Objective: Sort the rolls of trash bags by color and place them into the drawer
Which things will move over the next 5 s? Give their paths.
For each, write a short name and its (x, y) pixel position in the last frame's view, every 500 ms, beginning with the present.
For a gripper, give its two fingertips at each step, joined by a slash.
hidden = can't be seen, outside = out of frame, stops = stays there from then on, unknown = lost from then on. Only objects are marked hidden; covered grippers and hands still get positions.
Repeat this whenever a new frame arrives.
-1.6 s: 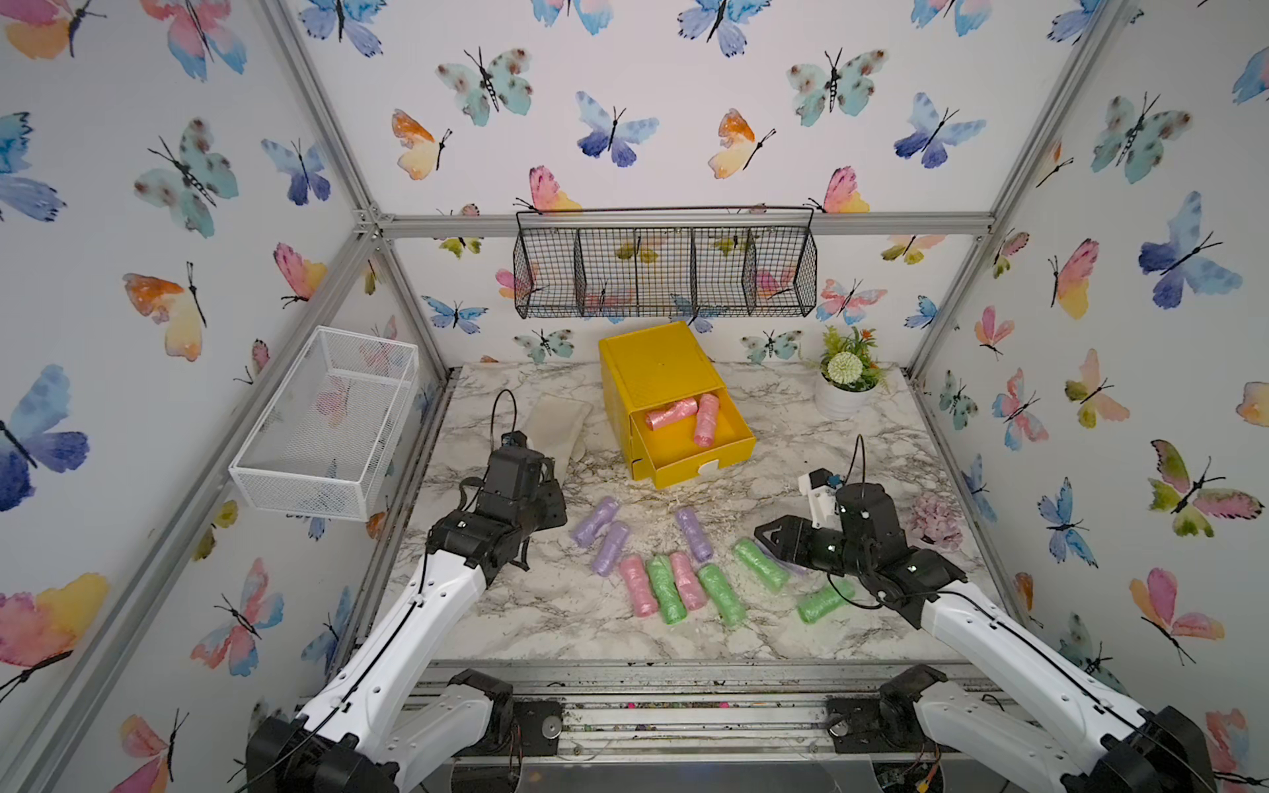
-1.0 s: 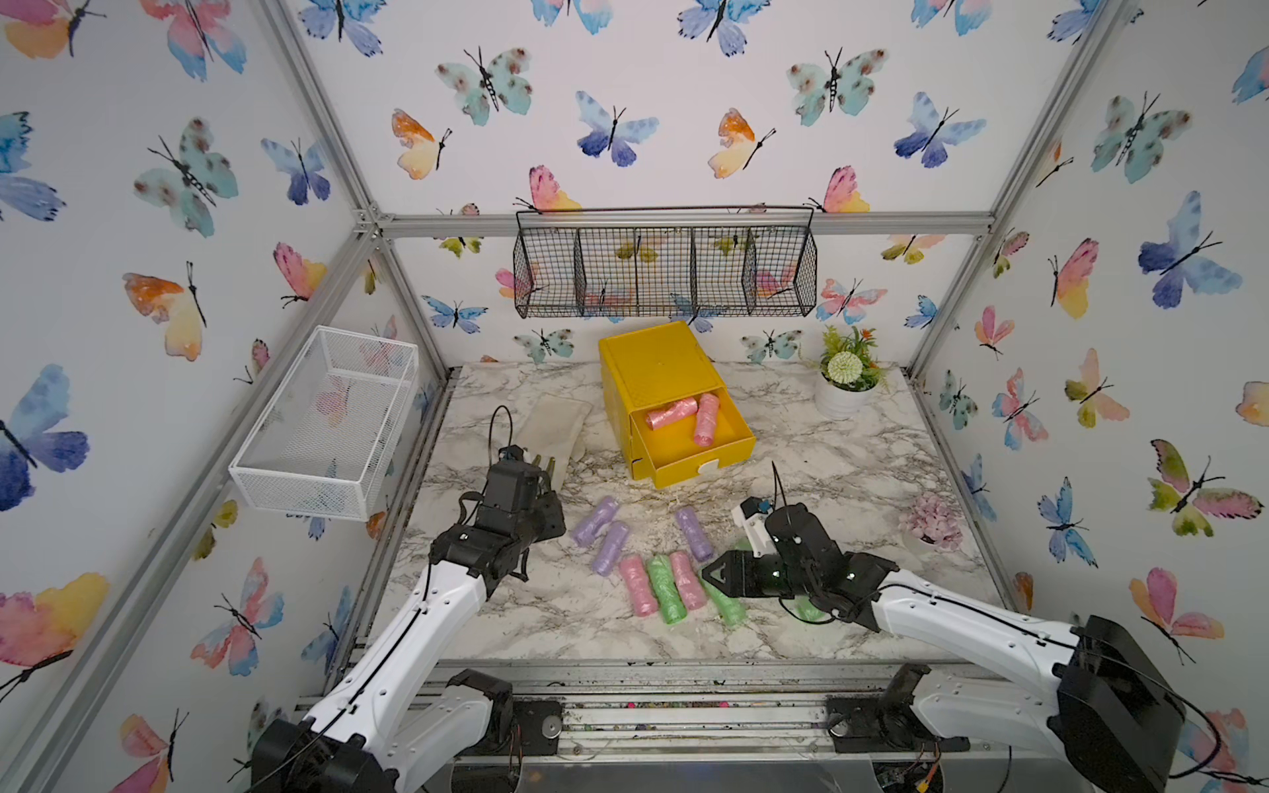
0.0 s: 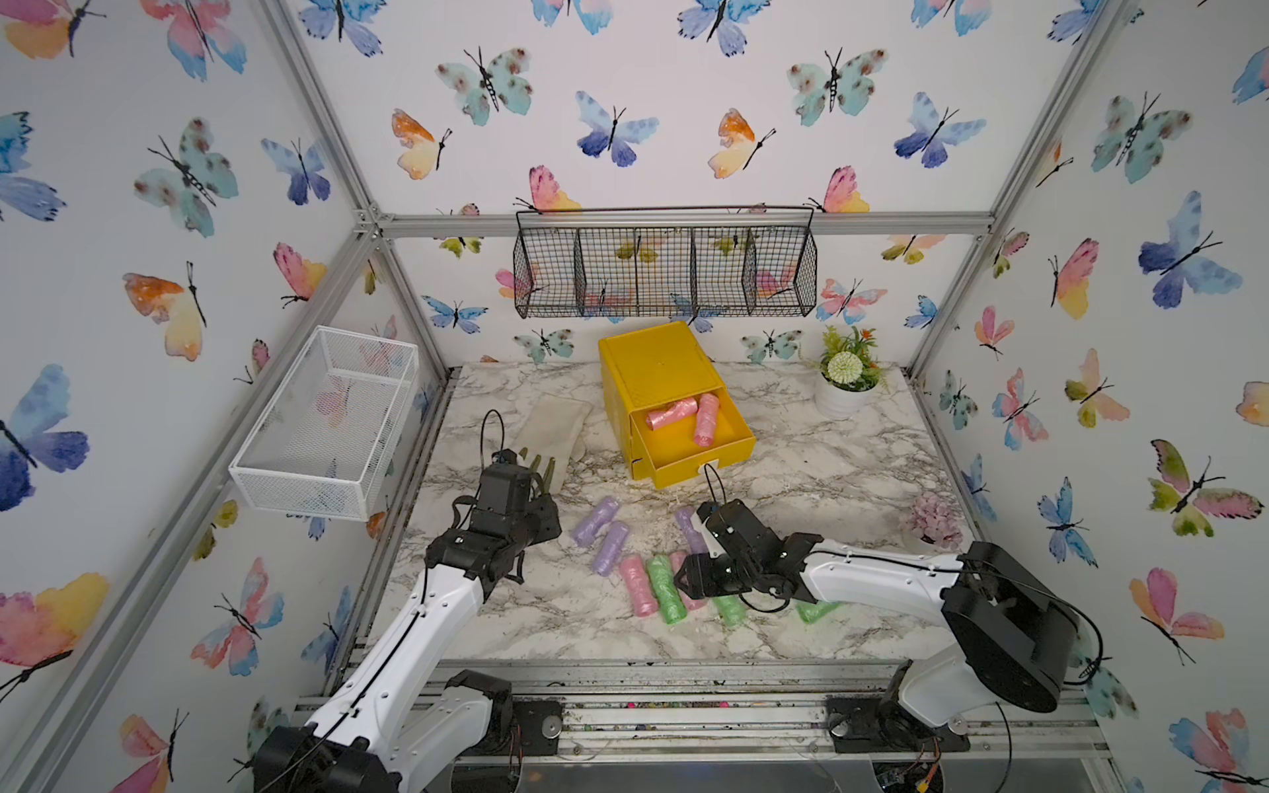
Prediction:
pink trash bag roll: (688, 581) (687, 580) (686, 578) (690, 577) (701, 577) (718, 579) (714, 561) (690, 466) (707, 419) (707, 403) (692, 413)
right gripper: (674, 585)/(702, 575) (676, 587)/(701, 578) (679, 588)/(700, 580) (684, 587)/(704, 579) (696, 588)/(715, 580) (714, 593)/(734, 583) (710, 575)/(732, 567) (682, 478)/(706, 472) (698, 423)/(717, 428) (697, 402)/(714, 414) (681, 406)/(696, 423)

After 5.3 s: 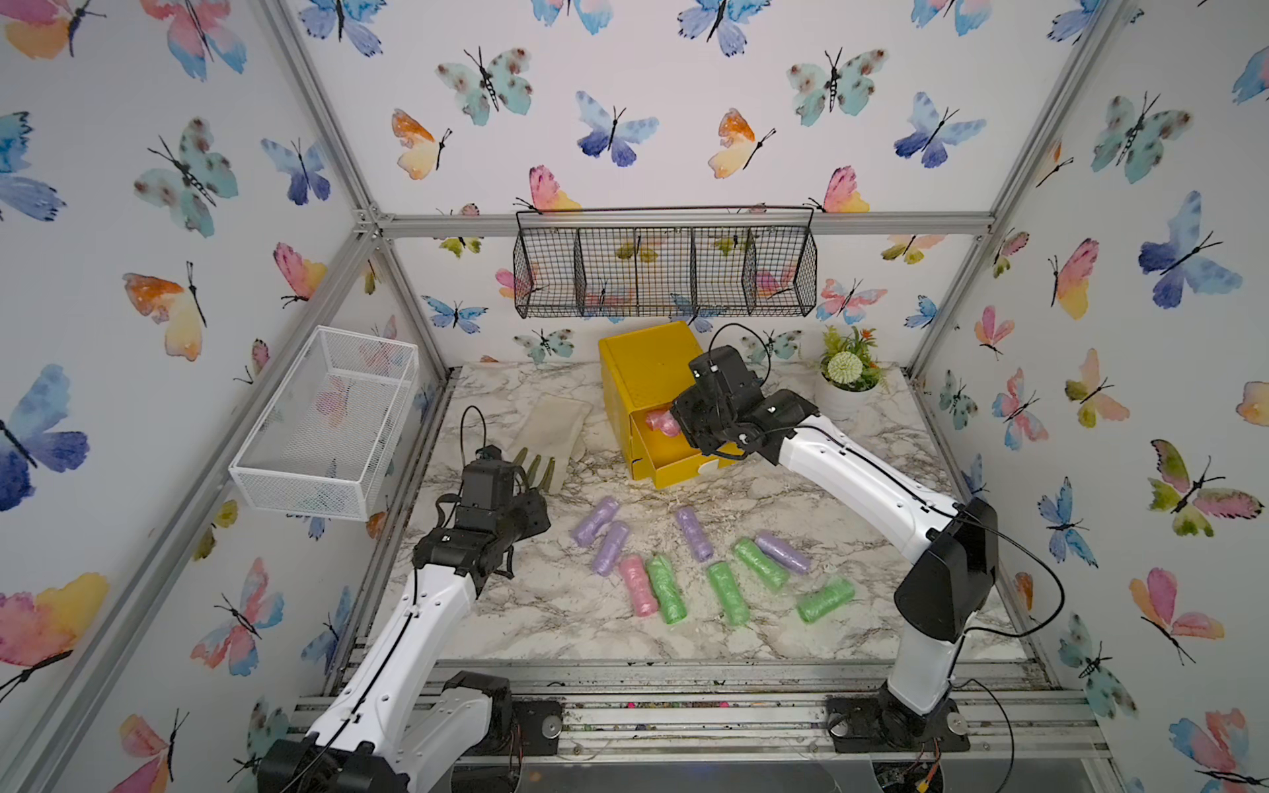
left gripper: (520, 502)/(545, 506) (518, 502)/(544, 506) (517, 502)/(543, 506) (517, 502)/(543, 506) (517, 502)/(542, 506) (515, 502)/(541, 506) (515, 502)/(541, 506) (515, 502)/(541, 506) (515, 502)/(541, 506) (519, 502)/(545, 506) (551, 521)/(577, 525)
right gripper: (674, 408)/(688, 426) (670, 413)/(684, 431) (667, 416)/(681, 434) (666, 416)/(680, 434) (665, 418)/(678, 436) (661, 420)/(675, 439) (659, 419)/(675, 441) (658, 414)/(678, 440) (676, 402)/(692, 428) (719, 400)/(731, 425) (783, 427)/(791, 450)

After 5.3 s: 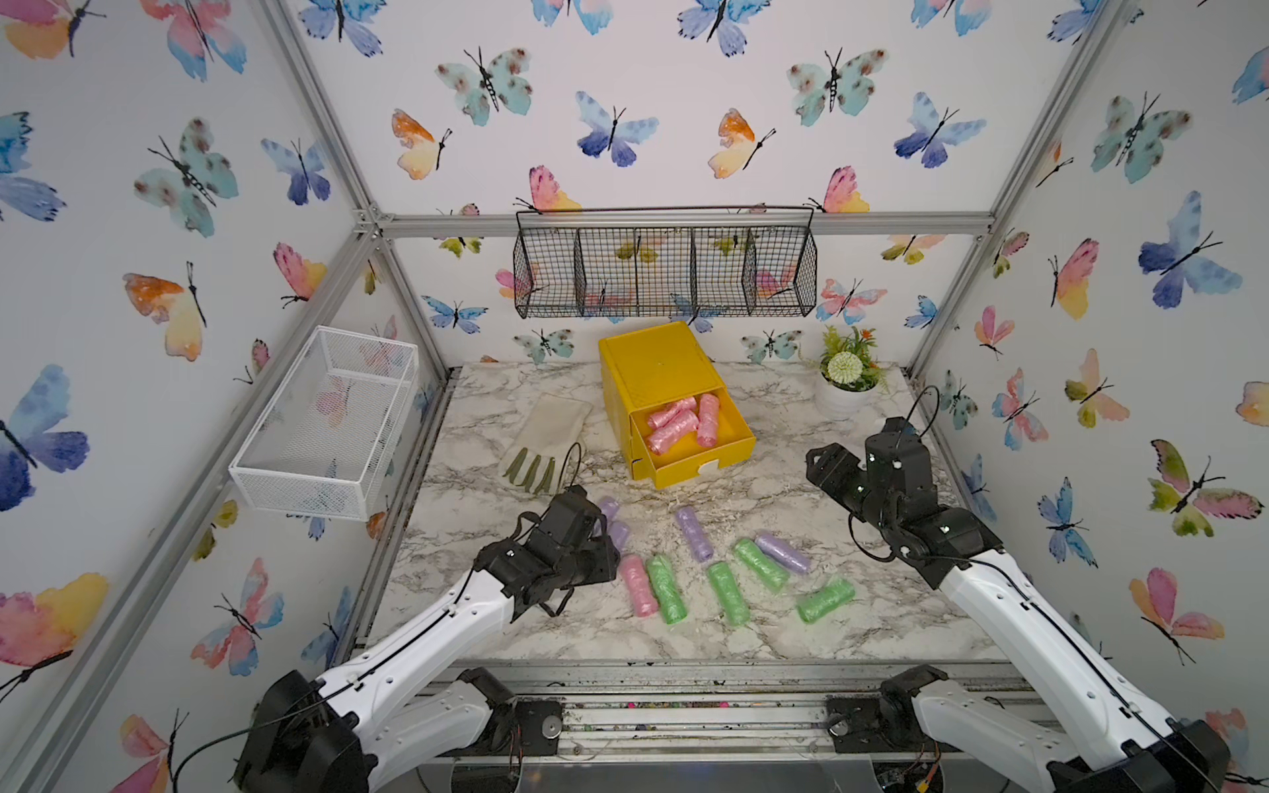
pink trash bag roll: (638, 585) (638, 585) (638, 585) (639, 585) (639, 584) (631, 559) (627, 465) (665, 406) (677, 432) (680, 440) hidden
left gripper: (593, 551)/(619, 555) (611, 582)/(637, 580) (623, 584)/(649, 580) (628, 587)/(652, 582) (629, 588)/(651, 582) (621, 568)/(643, 564) (615, 482)/(638, 487) (652, 413)/(670, 425) (674, 424)/(686, 440) (676, 431)/(686, 449) (674, 437)/(684, 454)
right gripper: (807, 454)/(811, 476) (813, 465)/(814, 488) (816, 468)/(816, 490) (817, 469)/(817, 492) (818, 470)/(818, 494) (821, 471)/(821, 494) (822, 474)/(824, 498) (827, 475)/(831, 501) stops

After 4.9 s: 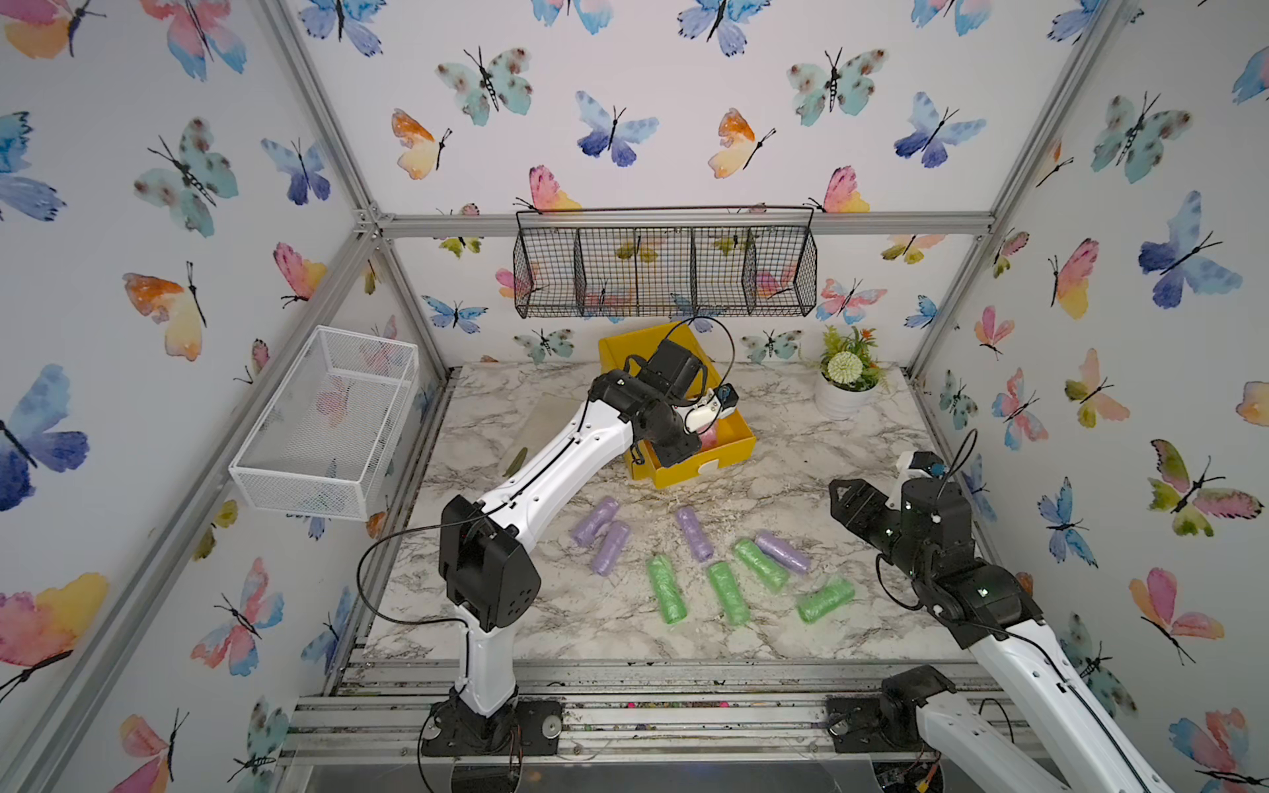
left gripper: (674, 436)/(684, 454) (672, 439)/(682, 457) (672, 442)/(682, 460) (671, 439)/(685, 461) (669, 427)/(682, 449) (641, 393)/(652, 414) (613, 359)/(623, 380) (601, 340)/(609, 360) (614, 346)/(622, 366) stops
right gripper: (831, 482)/(833, 510) (833, 484)/(835, 512) (833, 486)/(835, 513) (833, 486)/(835, 513) (829, 485)/(831, 511) (810, 483)/(814, 496) (791, 481)/(796, 482) (775, 477)/(781, 471) (772, 474)/(778, 467) (768, 477)/(774, 471) (753, 476)/(759, 469)

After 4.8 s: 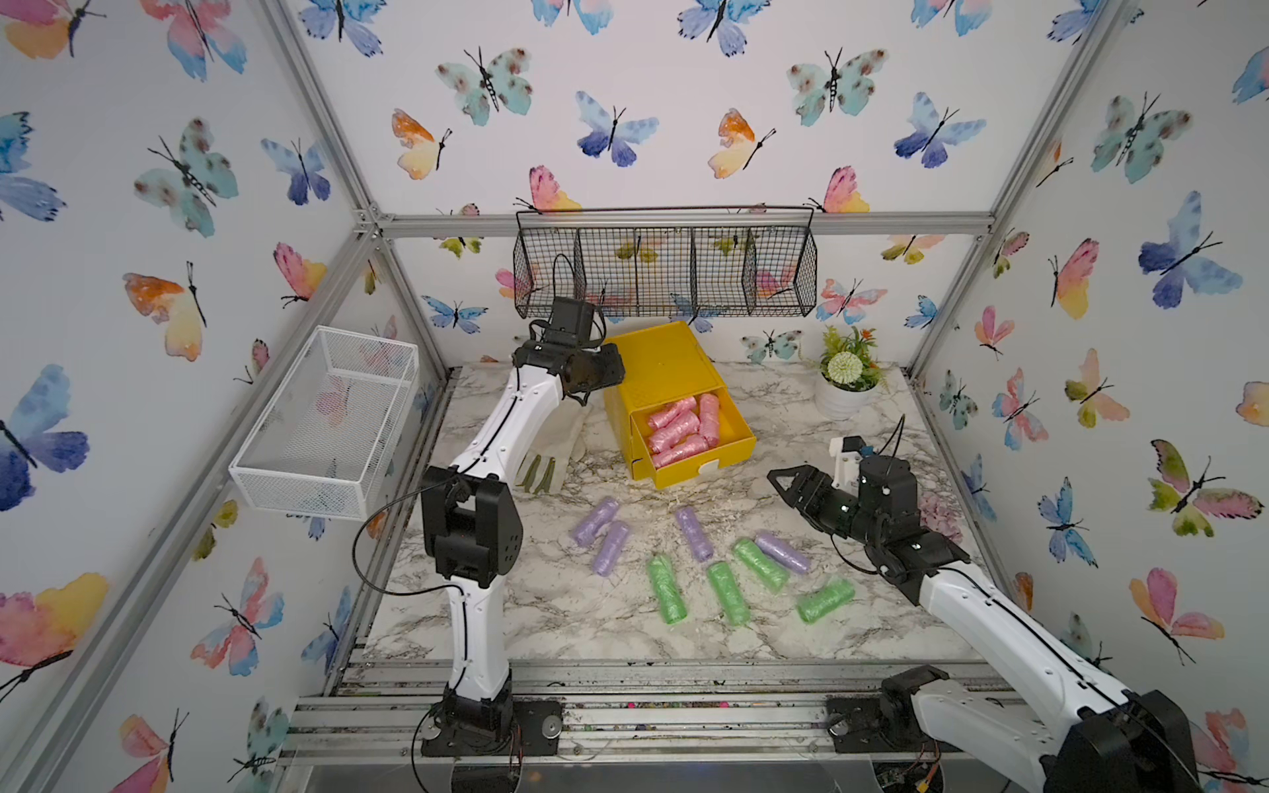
yellow top drawer: (692, 436) (690, 436) (688, 436) (679, 415) (670, 395) stops
right gripper: (765, 476)/(771, 470) (734, 476)/(740, 468) (718, 456)/(724, 448) (705, 434)/(711, 427) (692, 413)/(698, 407) (688, 404)/(694, 398) (720, 410)/(726, 403) (698, 444)/(702, 438) (688, 442)/(692, 436) (678, 439)/(682, 434) (675, 441)/(679, 435)

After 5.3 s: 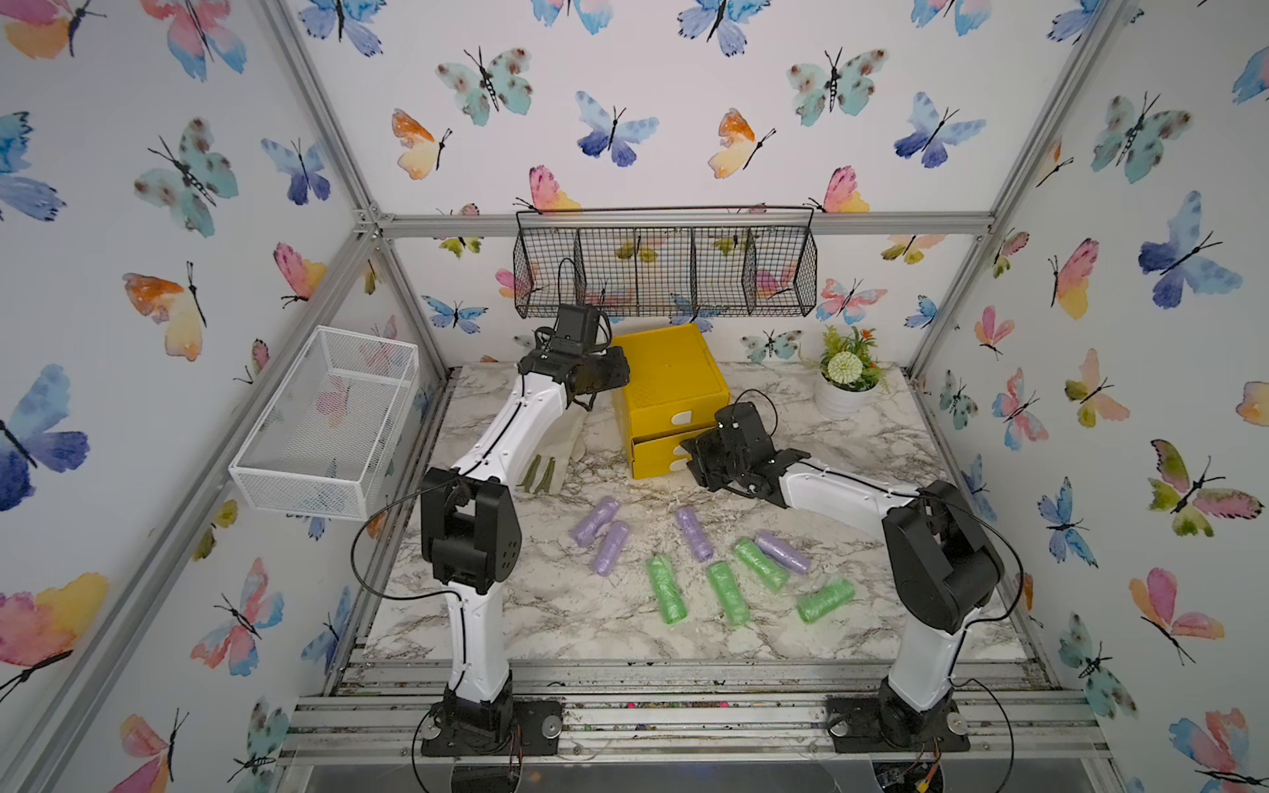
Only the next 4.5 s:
yellow middle drawer: (672, 424) (678, 442) (678, 442) (679, 446) (685, 459) stops
left gripper: (623, 357)/(629, 377) (623, 357)/(629, 377) (623, 357)/(629, 377) (623, 357)/(629, 377) (623, 357)/(629, 377) (625, 358)/(632, 378) (630, 360)/(637, 380) (620, 376)/(628, 395) (580, 423)/(589, 439) (556, 498)/(568, 513)
right gripper: (678, 446)/(682, 440) (696, 468)/(702, 462) (699, 451)/(705, 445) (695, 451)/(701, 445) (704, 471)/(709, 465) (714, 471)/(720, 465) (722, 457)/(728, 449) (749, 470)/(755, 463) (771, 513)/(780, 505) (801, 561)/(811, 549)

